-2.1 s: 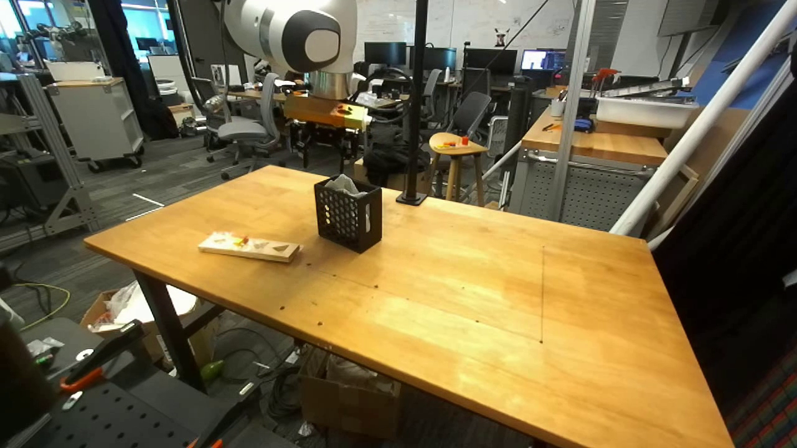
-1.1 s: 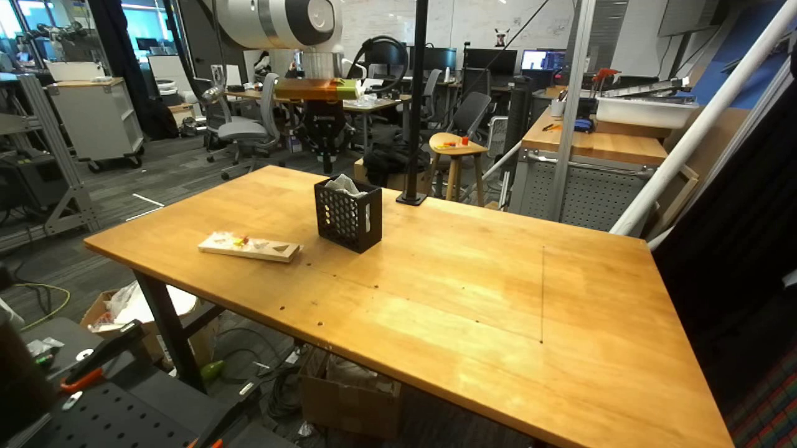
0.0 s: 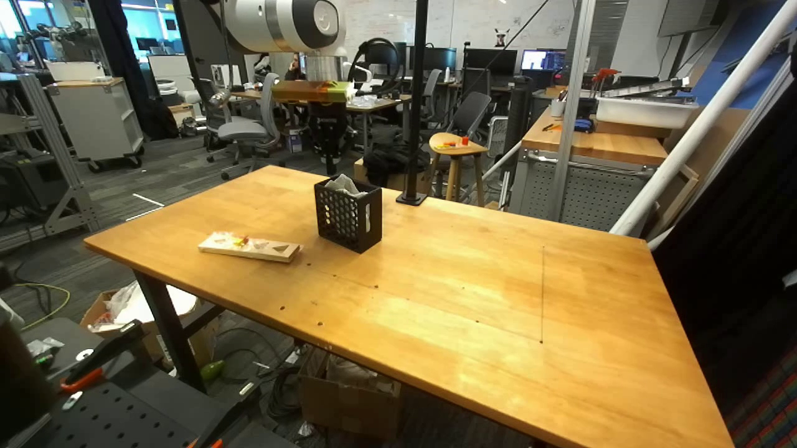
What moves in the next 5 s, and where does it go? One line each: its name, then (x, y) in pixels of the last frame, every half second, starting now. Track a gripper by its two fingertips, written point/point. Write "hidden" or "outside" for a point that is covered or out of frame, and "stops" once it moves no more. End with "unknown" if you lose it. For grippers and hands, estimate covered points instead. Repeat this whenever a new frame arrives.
black perforated basket: (349, 214) (349, 214) (349, 214) (349, 214) (342, 212) (333, 210) (324, 210) stops
grey cloth: (346, 203) (346, 203) (346, 203) (346, 205) (341, 212) (333, 215) (324, 214) (320, 209) stops
gripper: (333, 175)/(333, 175) (339, 178)/(339, 178) (341, 185)/(341, 185) (342, 195)/(341, 195) (338, 215)/(338, 215) (328, 219)/(327, 219) (320, 217)/(319, 217) (312, 191)/(311, 191) (308, 174)/(308, 174) (313, 175)/(313, 175) (317, 184)/(316, 184)

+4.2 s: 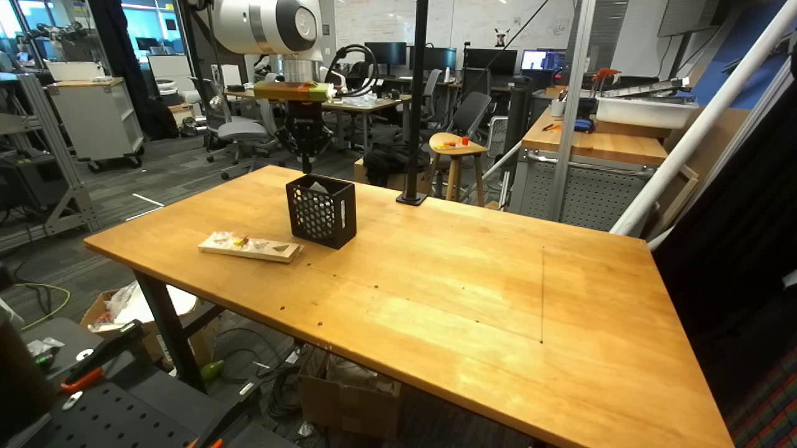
gripper: (309, 174)/(309, 174) (316, 178)/(315, 178) (317, 186)/(317, 186) (321, 193)/(320, 193) (323, 198)/(323, 198) (325, 196)/(324, 196) (324, 198)/(324, 198) (325, 193)/(325, 193) (322, 199)/(321, 199) (315, 211)/(315, 211) (309, 216)/(308, 216)

